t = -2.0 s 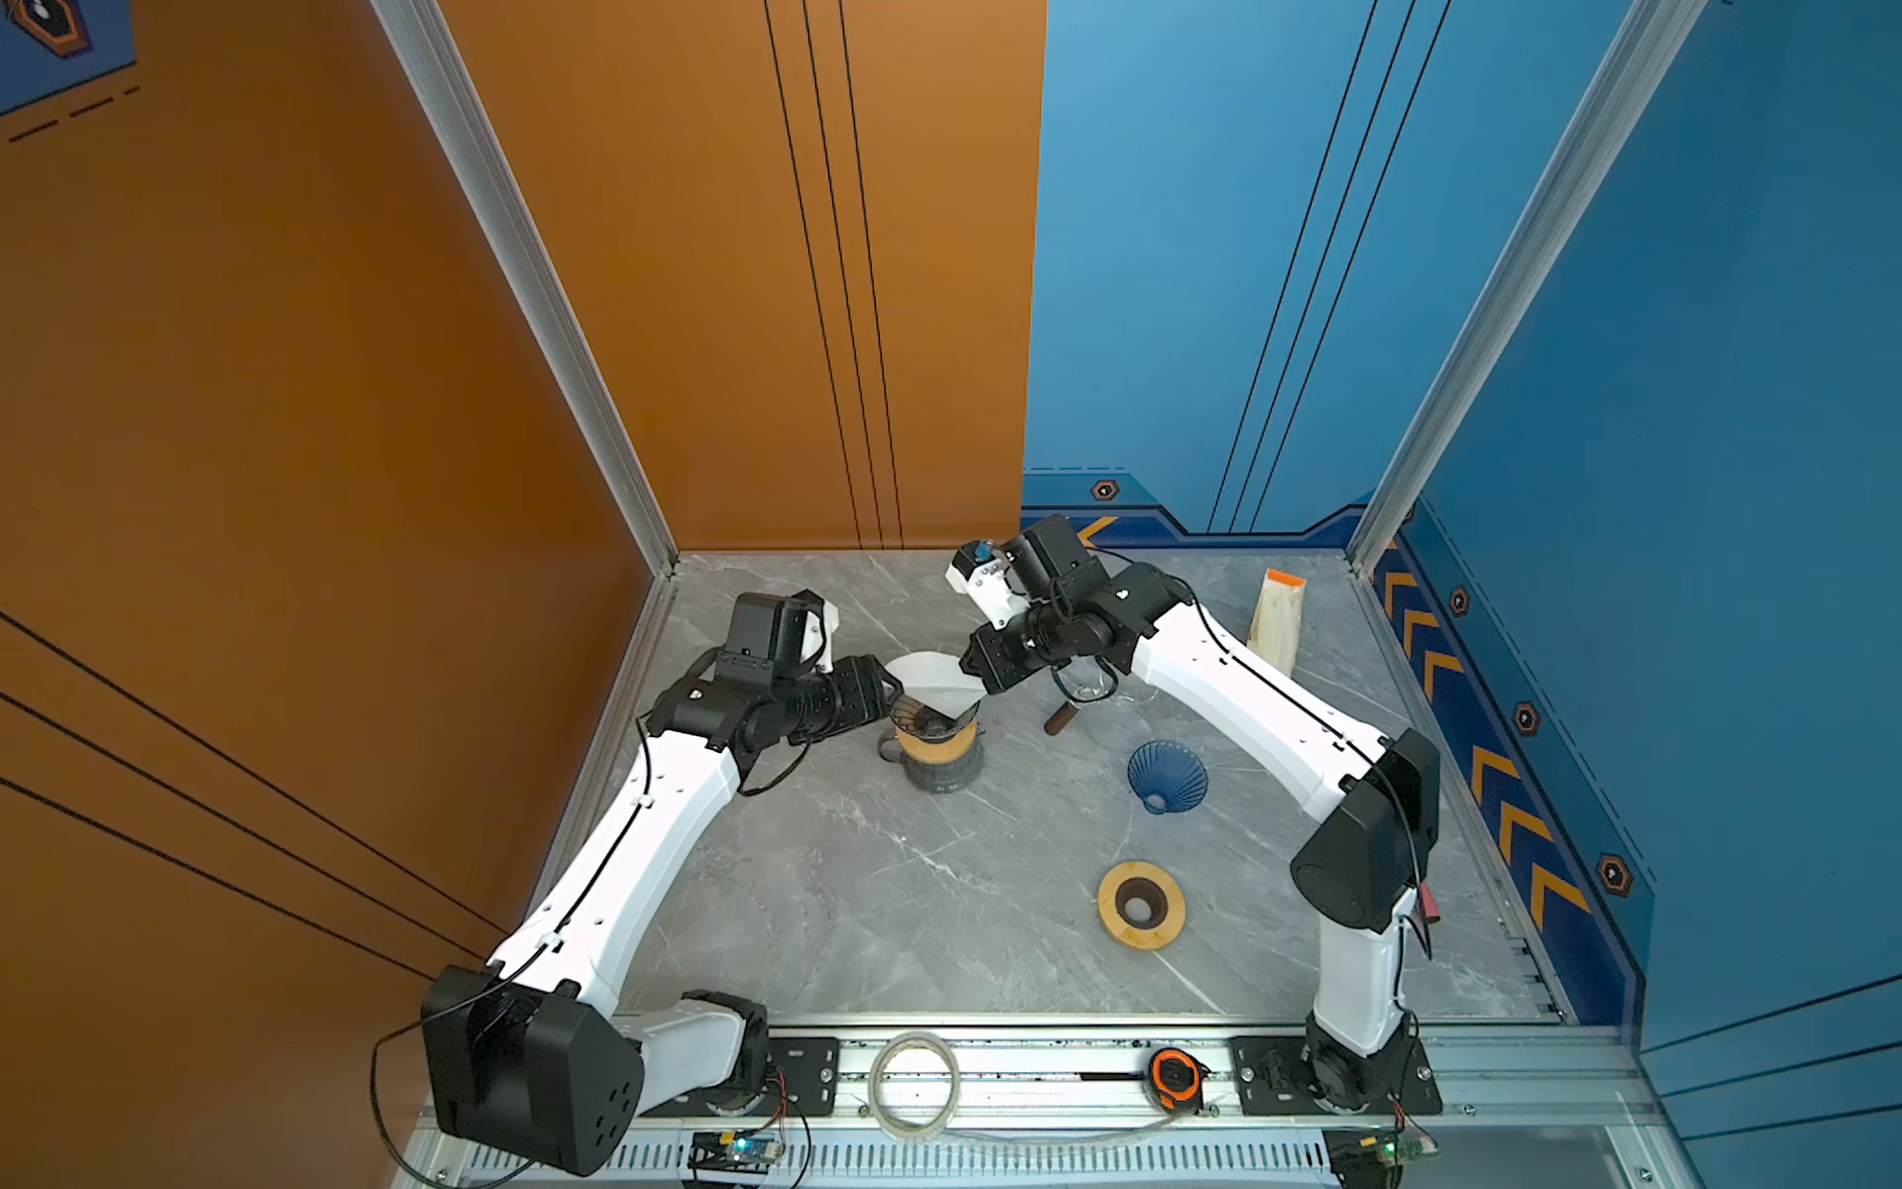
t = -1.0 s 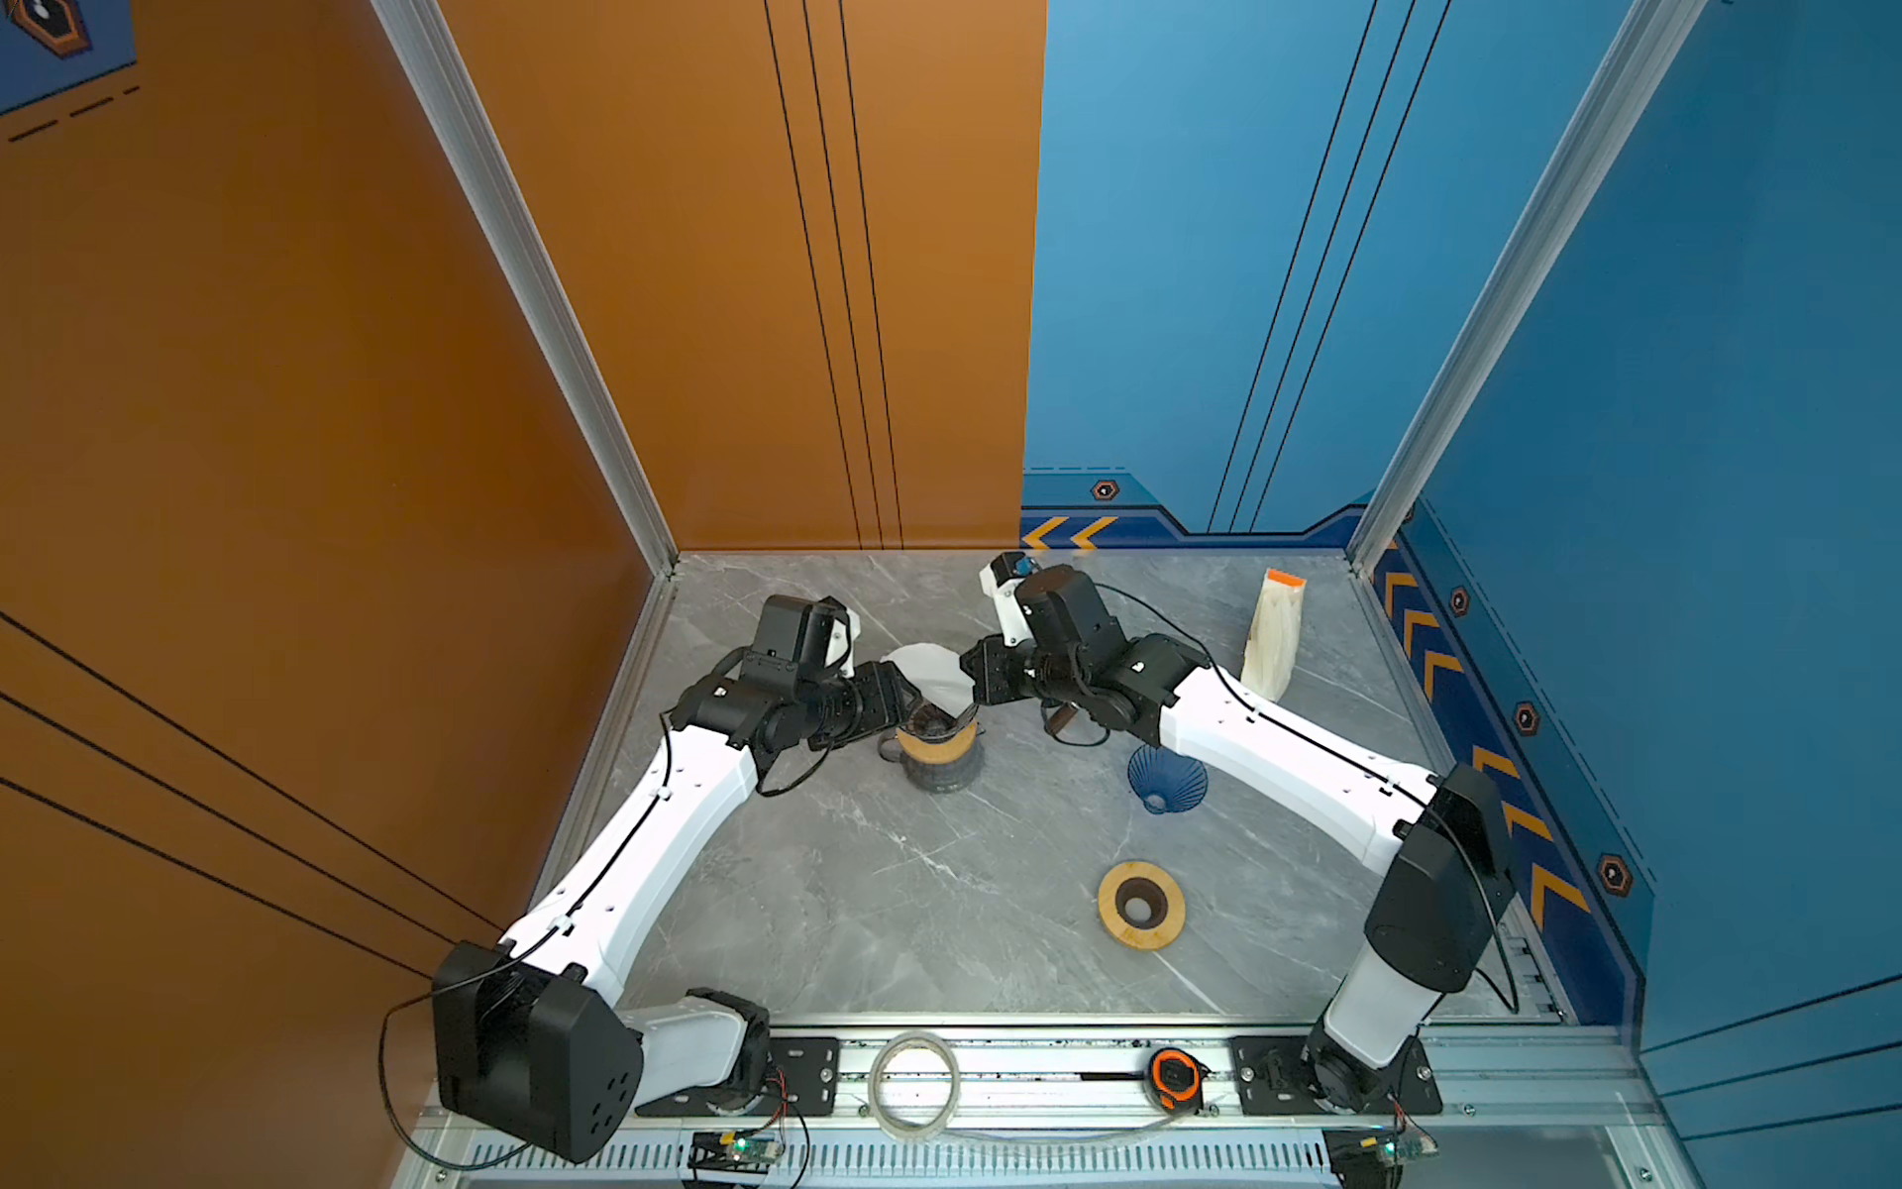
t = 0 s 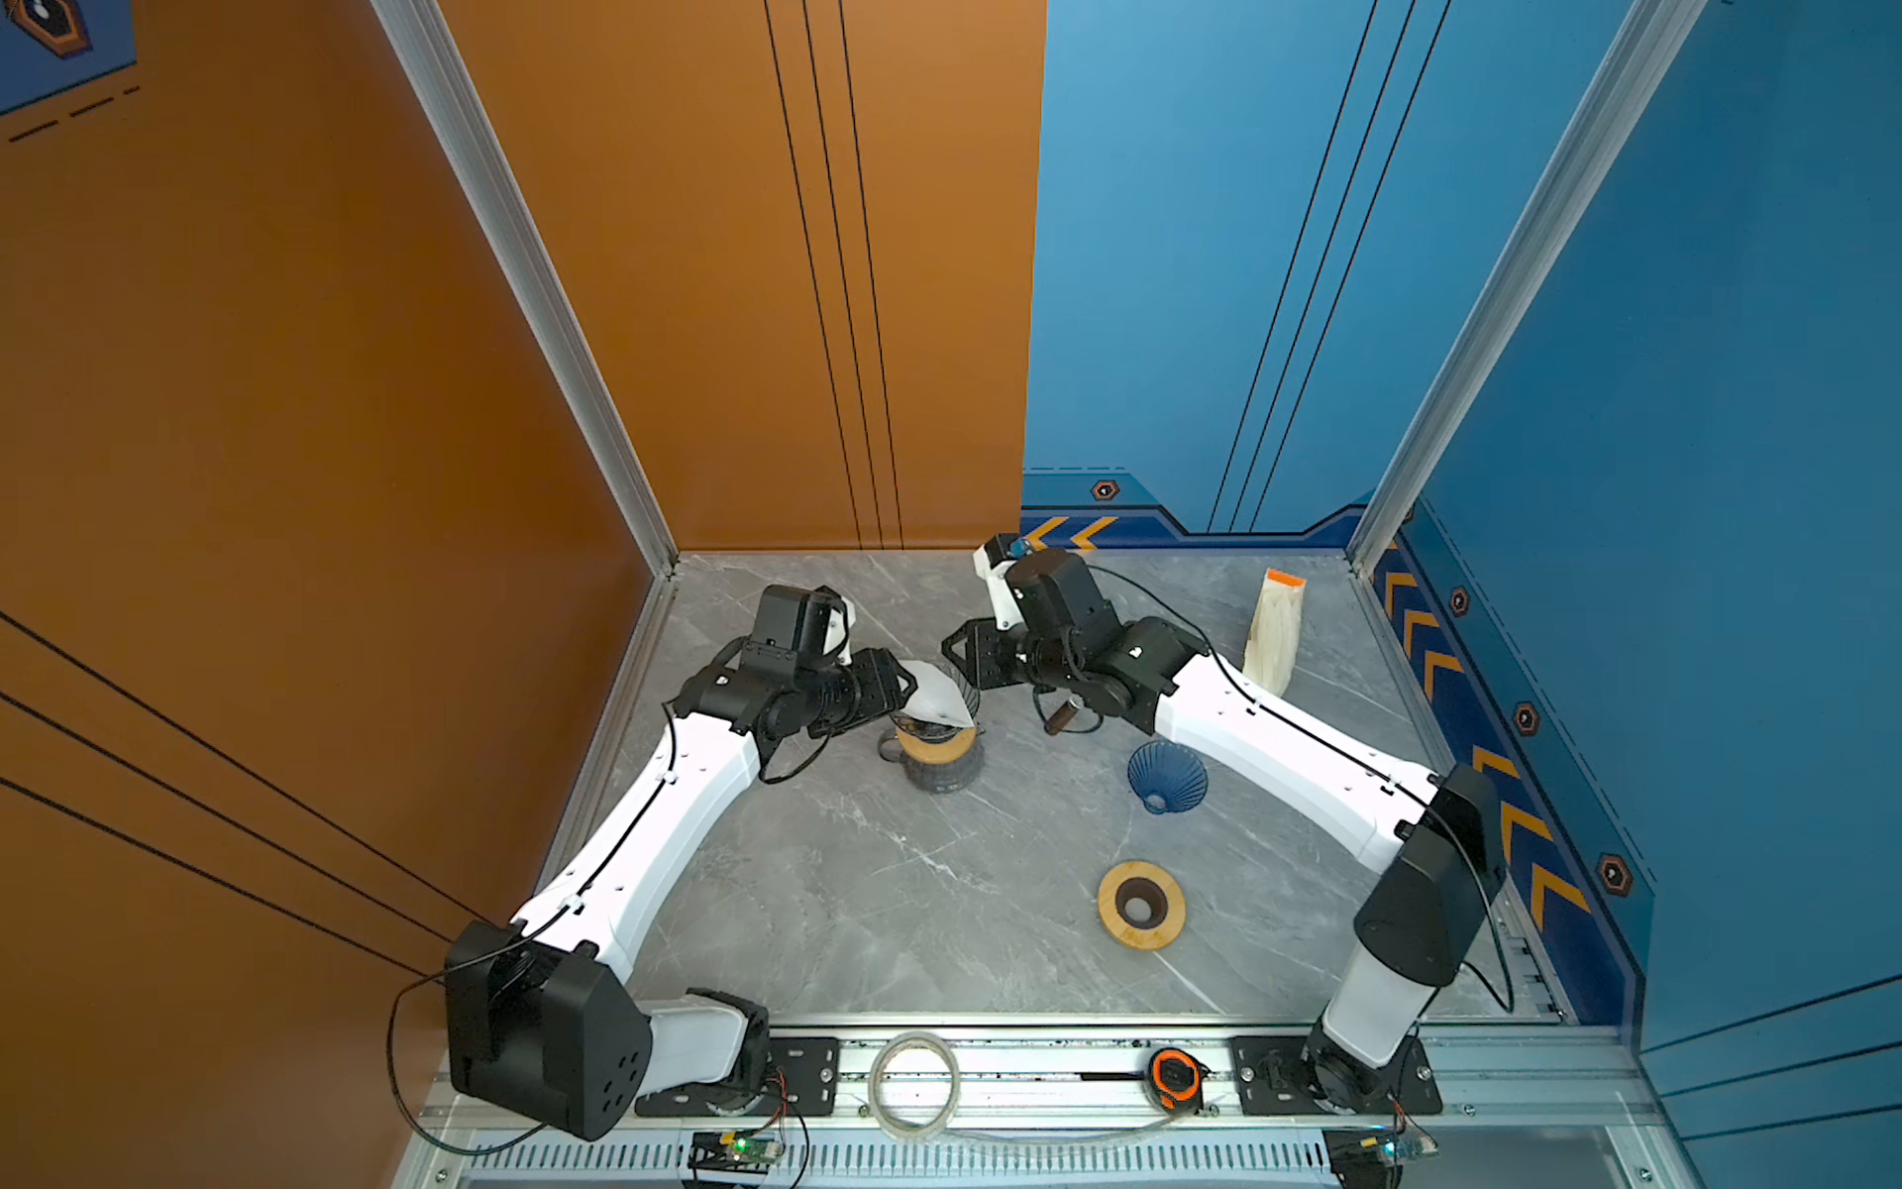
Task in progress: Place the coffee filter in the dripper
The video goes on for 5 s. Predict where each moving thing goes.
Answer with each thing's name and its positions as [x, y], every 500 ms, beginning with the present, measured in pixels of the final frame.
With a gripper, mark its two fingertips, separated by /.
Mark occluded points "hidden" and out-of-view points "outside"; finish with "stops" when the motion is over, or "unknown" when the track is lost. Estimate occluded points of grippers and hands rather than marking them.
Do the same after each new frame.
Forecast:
robot's left gripper: [877, 699]/[914, 683] [885, 694]/[912, 680] [897, 691]/[910, 684] [907, 664]/[910, 663] [911, 678]/[916, 677] [904, 675]/[927, 672] [890, 676]/[915, 672] [880, 691]/[908, 686] [882, 699]/[910, 695] stops
robot's right gripper: [947, 648]/[969, 645] [937, 679]/[958, 669] [951, 675]/[977, 663] [965, 659]/[994, 647] [946, 674]/[976, 663] [940, 671]/[970, 661] [947, 680]/[974, 671] [956, 679]/[985, 670] [961, 685]/[991, 675] stops

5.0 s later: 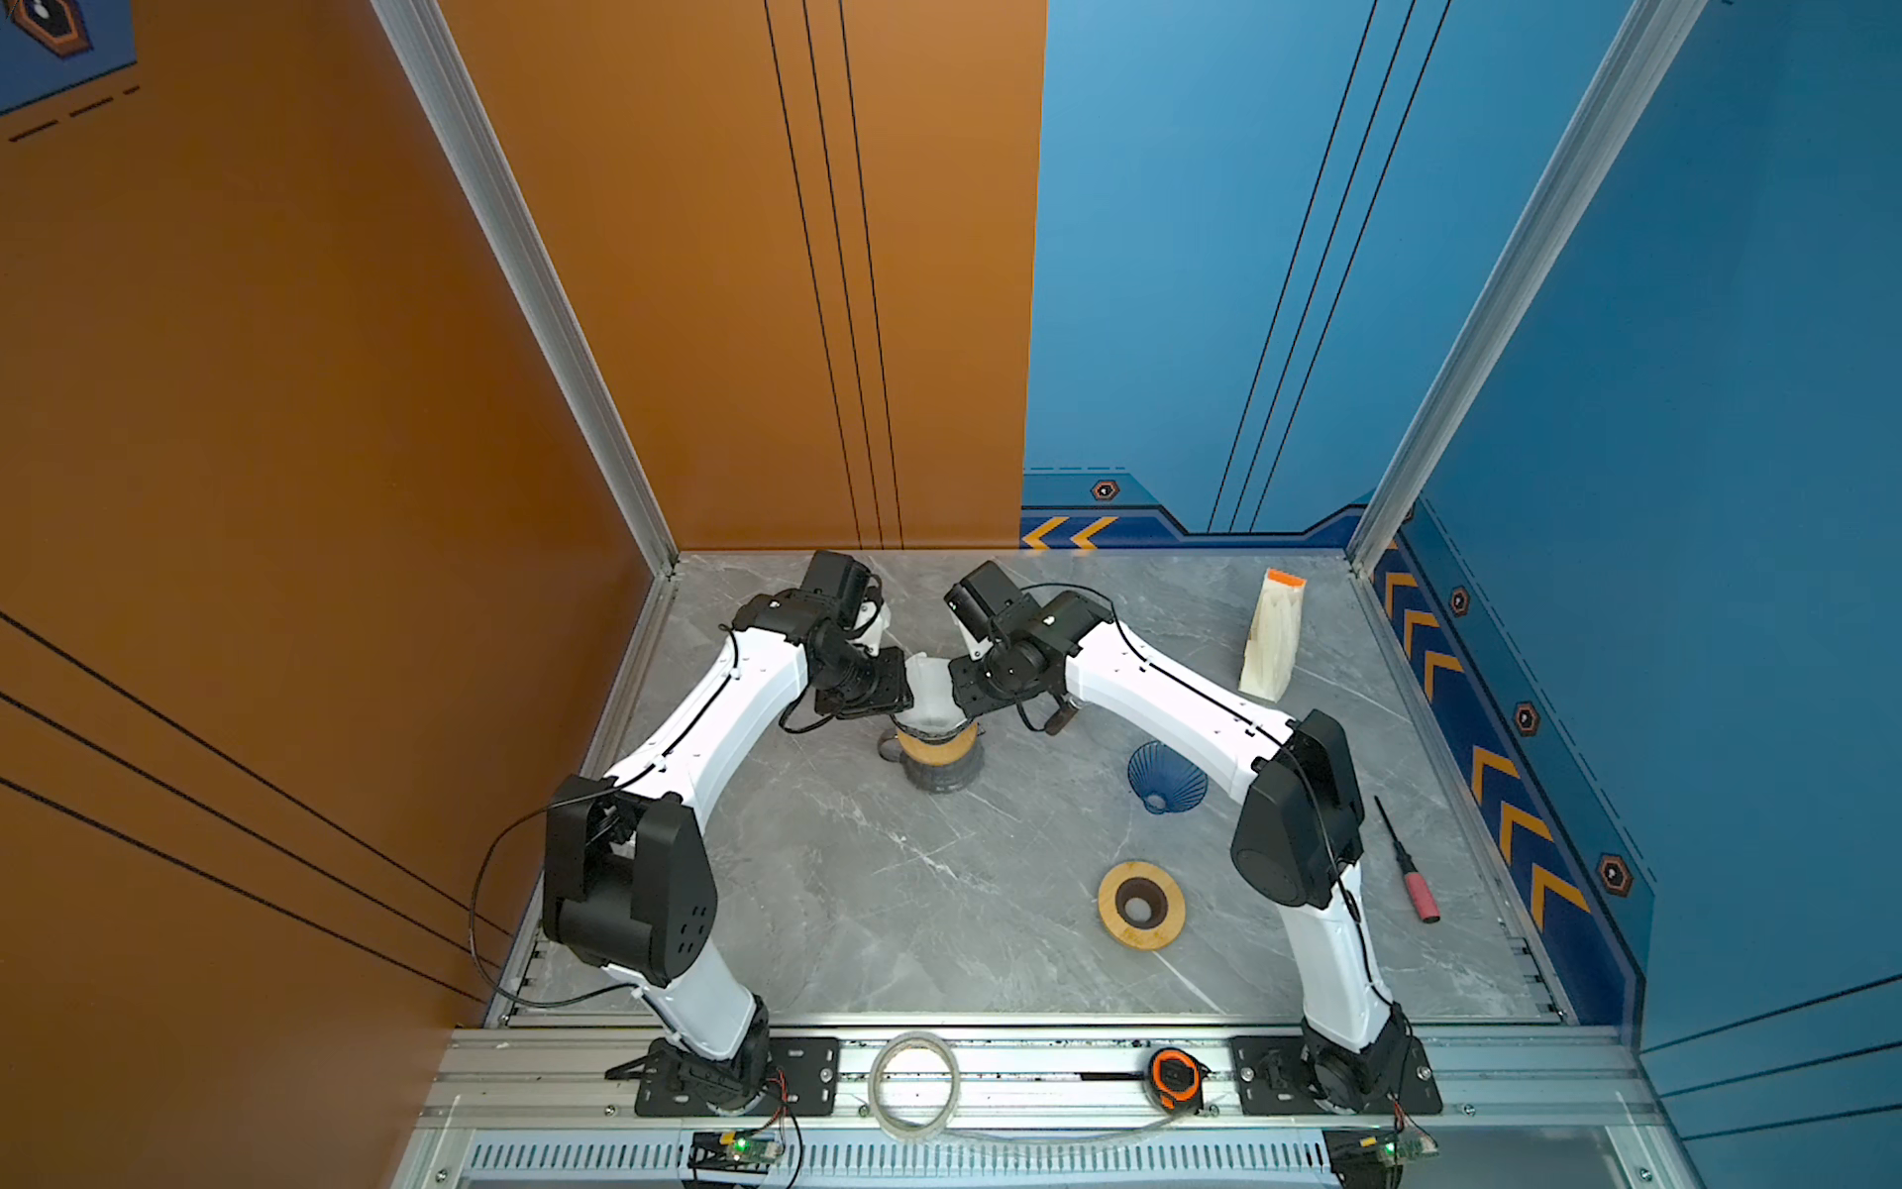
robot's left gripper: [884, 706]/[912, 703] [883, 716]/[911, 712] [880, 715]/[913, 709] [878, 700]/[917, 693] [874, 684]/[917, 676] [864, 664]/[922, 662] [893, 714]/[963, 732] [905, 782]/[969, 811] [919, 817]/[981, 848] stops
robot's right gripper: [960, 696]/[992, 686] [958, 698]/[990, 688] [956, 699]/[991, 689] [953, 686]/[997, 673] [951, 671]/[1000, 658] [992, 671]/[1044, 658] [1089, 736]/[1143, 735] [1157, 818]/[1207, 837] [1174, 889]/[1217, 915] [1160, 913]/[1192, 939] [1149, 901]/[1174, 923]

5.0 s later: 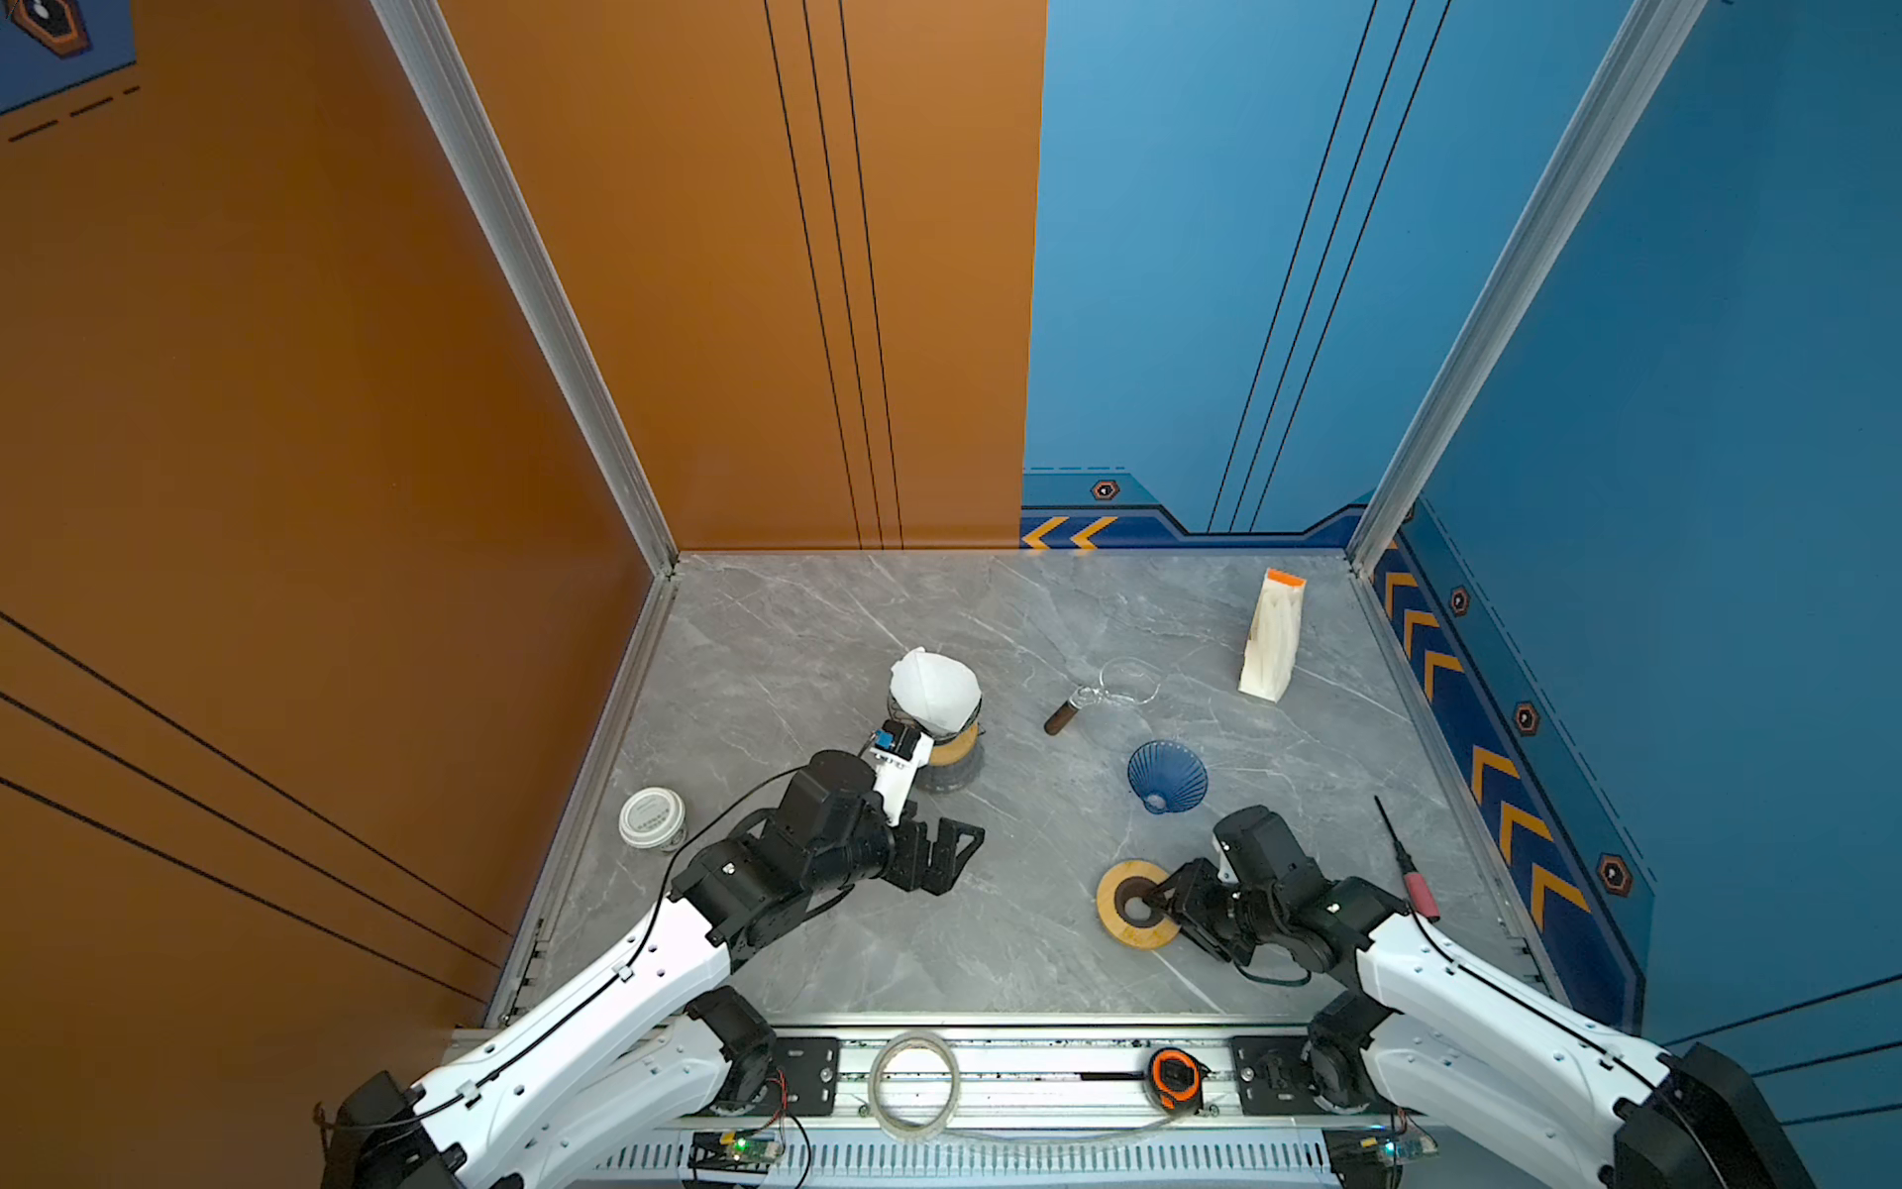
wooden ring holder: [1138, 904] [1135, 898] [1131, 887] [1130, 876] [1125, 822] [1133, 741] [1132, 681] [1117, 660] stops
robot's left gripper: [919, 810]/[982, 837] [918, 808]/[982, 834] [918, 811]/[983, 834] [922, 802]/[986, 825] [933, 759]/[999, 786] [950, 712]/[1018, 742] [968, 686]/[1036, 712] [981, 662]/[1049, 688] stops
robot's right gripper: [1149, 901]/[1173, 923] [1147, 895]/[1164, 911] [1146, 877]/[1155, 885] [1152, 874]/[1157, 878] [1139, 805]/[1143, 807] [1160, 730]/[1165, 733] [1152, 667]/[1156, 671] [1136, 650]/[1139, 653] stops

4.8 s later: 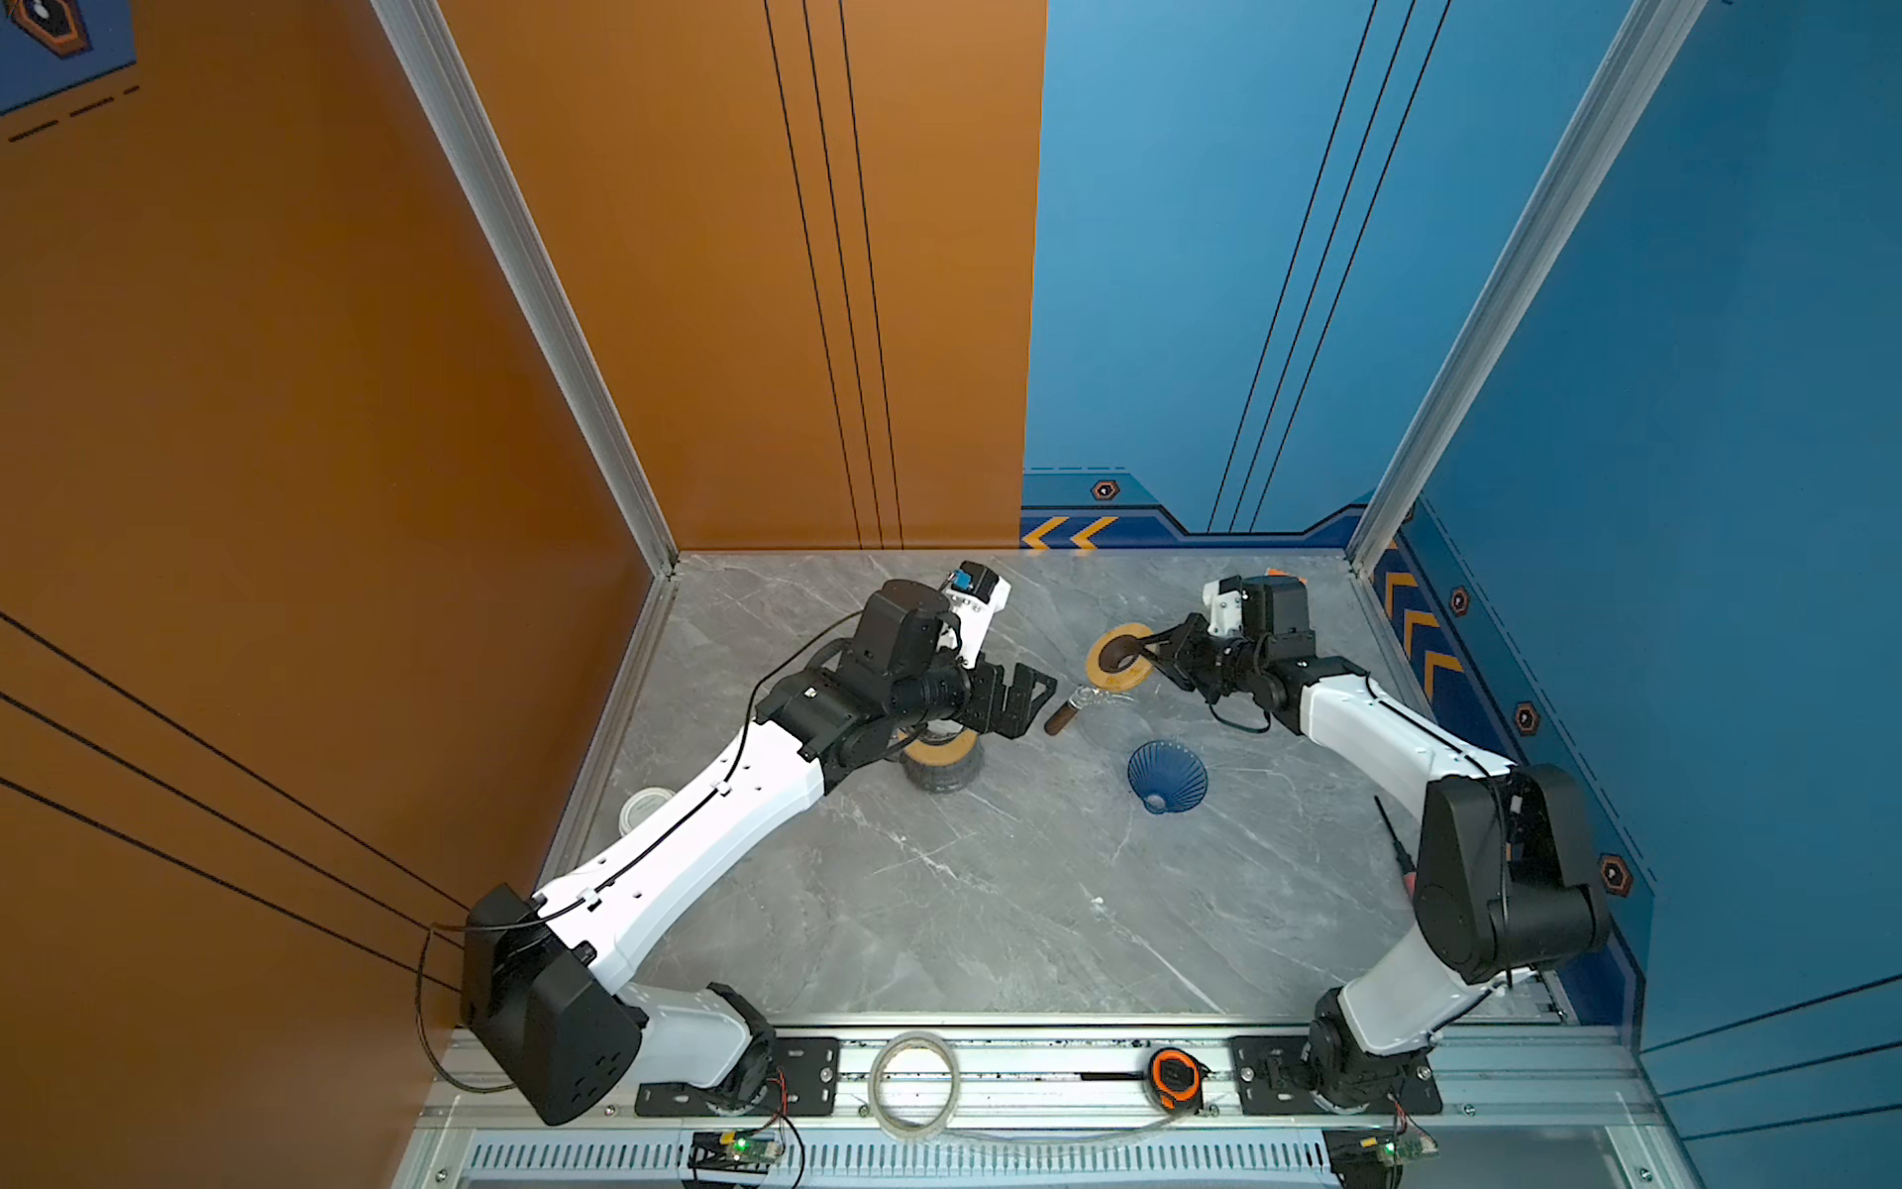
robot's left gripper: [985, 660]/[1052, 686] [985, 660]/[1053, 686] [991, 660]/[1058, 687] [995, 662]/[1062, 689] [1000, 659]/[1067, 687] [1000, 659]/[1067, 687] [1002, 651]/[1070, 683] [995, 698]/[1061, 738] [985, 728]/[1052, 762] stops
robot's right gripper: [1140, 647]/[1143, 650] [1142, 649]/[1145, 653] [1144, 651]/[1153, 662] [1150, 657]/[1162, 671] [1160, 656]/[1173, 674] [1174, 653]/[1192, 674] [1200, 679]/[1230, 700] [1199, 748]/[1236, 765] [1185, 775]/[1218, 789] [1184, 786]/[1201, 793] [1188, 781]/[1191, 782]

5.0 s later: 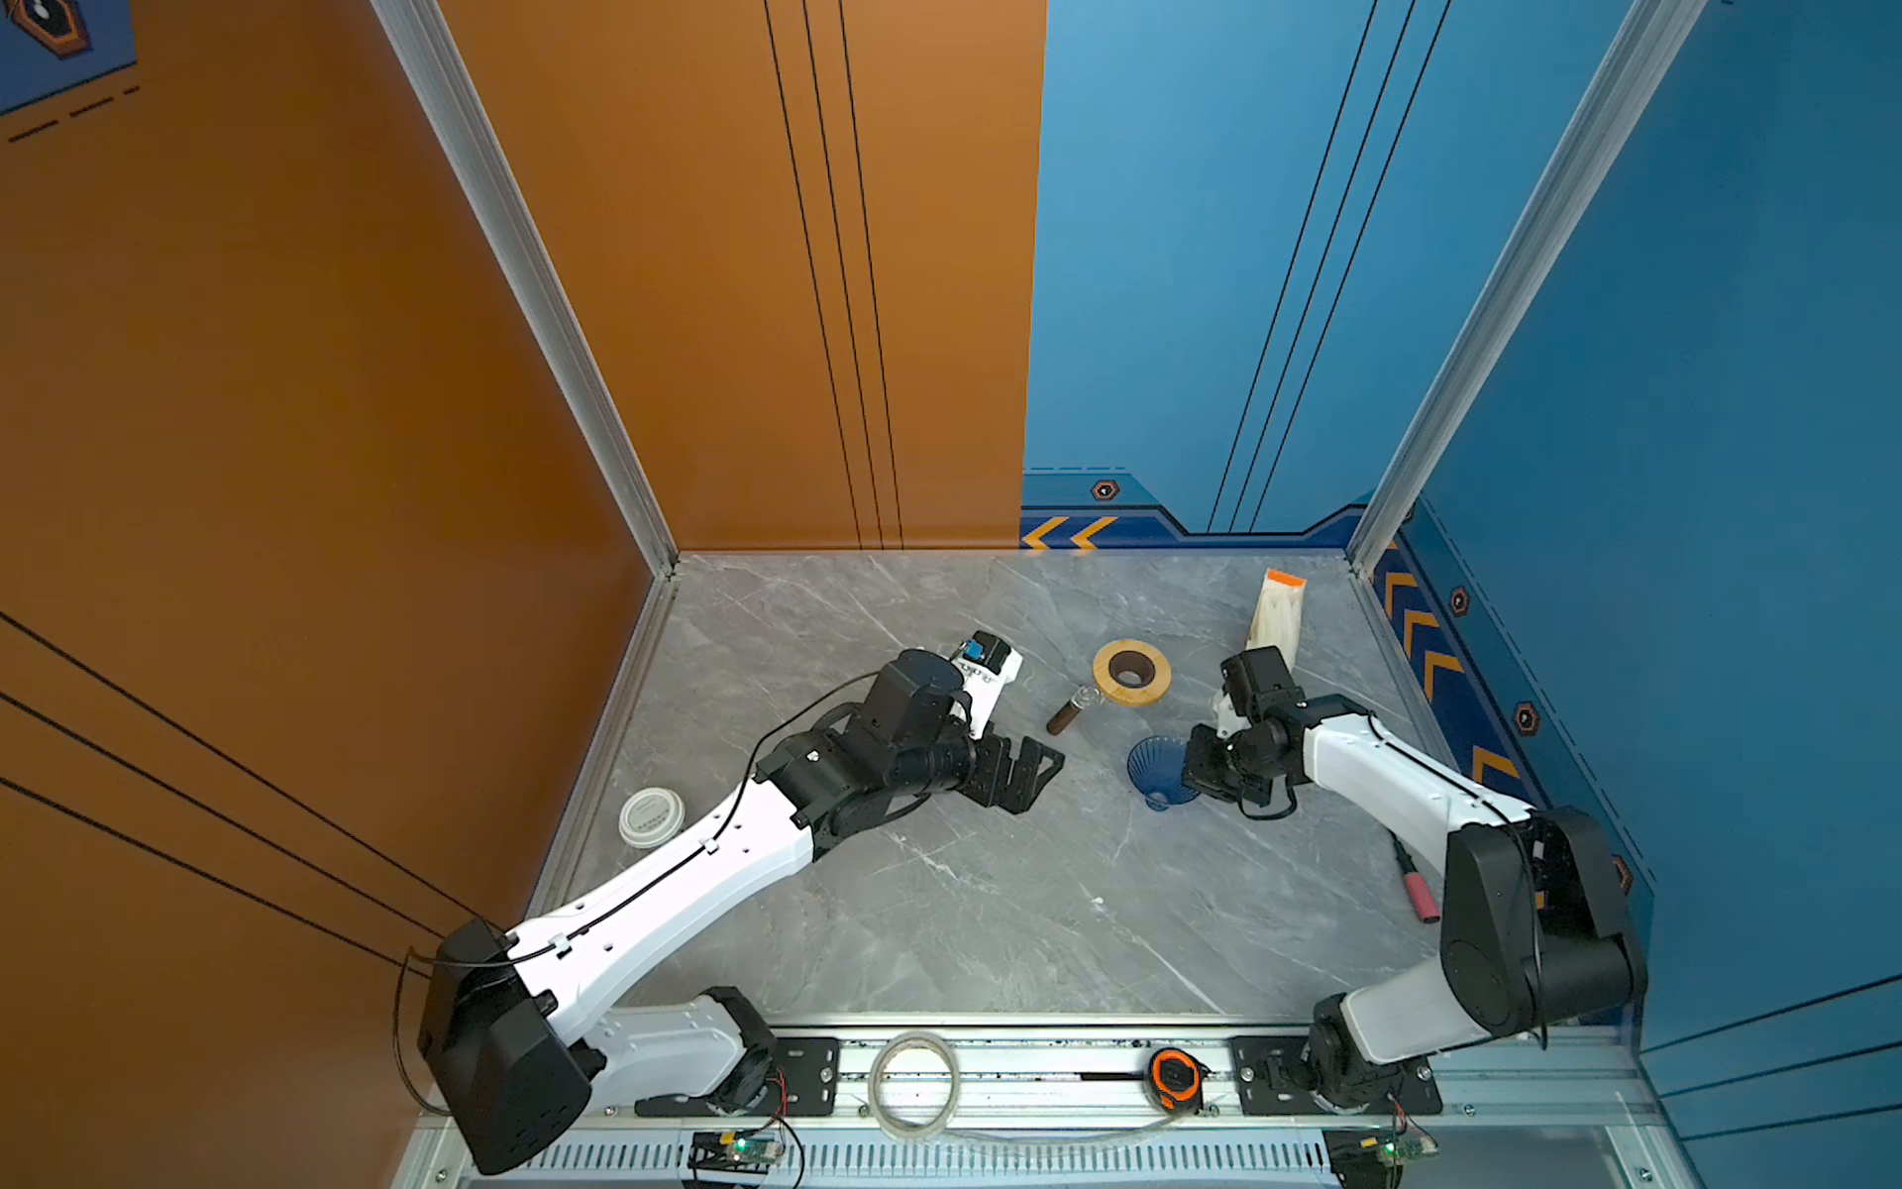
wooden ring holder: [1132, 672] [1132, 672] [1132, 672] [1132, 672] [1132, 672] [1132, 674] [1131, 684] [1127, 702] stops
blue ribbed dripper cone: [1165, 770] [1171, 761] [1182, 728] [1171, 674] [1153, 655] [1139, 650] [1135, 660] [1133, 678] stops
clear glass carafe with brown handle: [1108, 690] [1108, 690] [1108, 690] [1108, 690] [1108, 690] [1109, 692] [1111, 702] [1108, 718] stops
robot's left gripper: [995, 731]/[1062, 763] [999, 719]/[1066, 752] [1012, 700]/[1079, 736] [1016, 689]/[1083, 725] [1008, 680]/[1075, 710] [1006, 679]/[1072, 708] [1006, 680]/[1072, 708] [1005, 679]/[1070, 706] [1026, 655]/[1091, 681] [1055, 652]/[1120, 673] [1077, 678]/[1127, 687]
robot's right gripper: [1188, 782]/[1191, 783] [1192, 770]/[1194, 771] [1207, 741]/[1208, 742] [1199, 681]/[1200, 682] [1170, 653]/[1171, 654] [1164, 655]/[1166, 655] [1161, 665]/[1162, 666] [1162, 689]/[1163, 689] [1149, 698]/[1158, 700] [1157, 678]/[1181, 683] [1169, 683]/[1188, 688]

